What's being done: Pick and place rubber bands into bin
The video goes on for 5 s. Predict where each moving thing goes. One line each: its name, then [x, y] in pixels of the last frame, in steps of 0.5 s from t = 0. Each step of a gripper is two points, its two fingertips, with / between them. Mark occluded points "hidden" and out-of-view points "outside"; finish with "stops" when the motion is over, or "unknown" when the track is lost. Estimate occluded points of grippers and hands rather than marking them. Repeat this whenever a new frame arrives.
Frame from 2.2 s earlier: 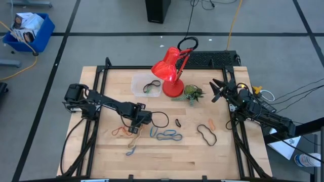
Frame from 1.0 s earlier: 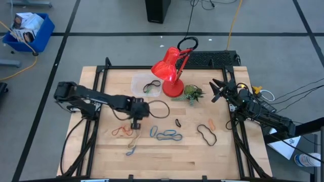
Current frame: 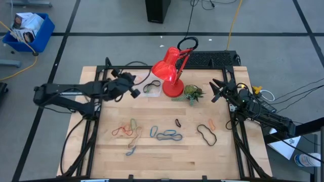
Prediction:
robot's left gripper: [136, 76]/[136, 76] [139, 78]/[139, 78] [143, 83]/[143, 83] [144, 82]/[145, 83] [143, 81]/[145, 84] [140, 78]/[142, 82] [135, 90]/[136, 95] [132, 103]/[133, 108] [131, 112]/[132, 116] [132, 115]/[133, 120] [131, 118]/[132, 122]

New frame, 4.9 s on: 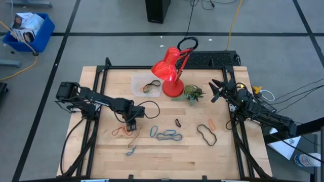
light green rubber band: hidden hidden hidden [135, 102] [135, 87] hidden hidden hidden hidden hidden hidden
robot's left gripper: [130, 118]/[131, 122] [133, 119]/[133, 121] [135, 117]/[135, 117] [134, 96]/[134, 96] [133, 81]/[133, 81] [138, 77]/[138, 77] [143, 77]/[143, 77] [144, 83]/[144, 83] [144, 83]/[144, 84] [143, 83]/[145, 85] [145, 76]/[147, 80]

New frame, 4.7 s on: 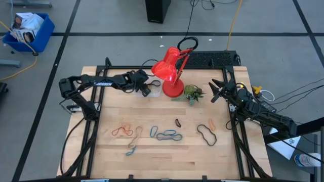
orange rubber band: [126, 129] [126, 129] [126, 129] hidden hidden hidden hidden hidden hidden [130, 100] [139, 90]
robot's left gripper: [144, 81]/[147, 84] [144, 77]/[146, 82] [132, 100]/[134, 104] [124, 117]/[127, 120] [123, 120]/[126, 123] [124, 123]/[127, 127] [124, 125]/[126, 127] [125, 125]/[125, 125] [129, 114]/[129, 114] [132, 97]/[132, 97] [136, 82]/[136, 82]

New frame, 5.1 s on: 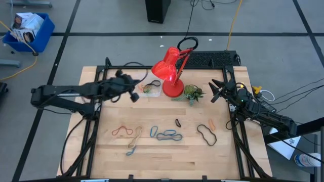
orange rubber band: [141, 87] [146, 88] stops
robot's left gripper: [139, 80]/[140, 80] [145, 82]/[145, 82] [144, 83]/[144, 83] [144, 82]/[145, 83] [143, 80]/[146, 84] [135, 91]/[137, 95] [137, 102]/[137, 107] [138, 116]/[139, 121] [137, 121]/[138, 126] [136, 123]/[137, 128] [141, 126]/[141, 127]

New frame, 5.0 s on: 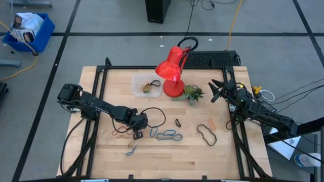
long beige rubber band: [135, 138] [135, 138] [135, 138] [135, 138] [135, 138] [135, 138] [135, 138] [136, 119] [134, 100] [136, 82] [143, 81]
robot's left gripper: [141, 126]/[141, 127] [141, 126]/[141, 127] [141, 127]/[141, 128] [140, 125]/[141, 129] [138, 125]/[139, 130] [139, 126]/[140, 129] [142, 127]/[142, 127] [146, 121]/[146, 122] [133, 89]/[133, 89] [132, 73]/[132, 73] [142, 72]/[142, 72]

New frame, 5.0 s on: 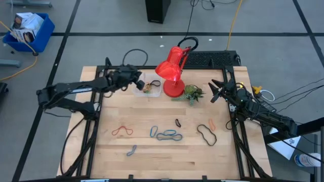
long beige rubber band: [143, 81] [147, 85] [149, 87] stops
robot's left gripper: [142, 72]/[142, 72] [144, 81]/[144, 81] [146, 84]/[146, 85] [146, 83]/[148, 85] [146, 78]/[151, 83] [150, 85]/[151, 92] [149, 111]/[151, 117] [154, 121]/[155, 127] [154, 123]/[155, 129] [154, 123]/[155, 129] [155, 126]/[155, 127]

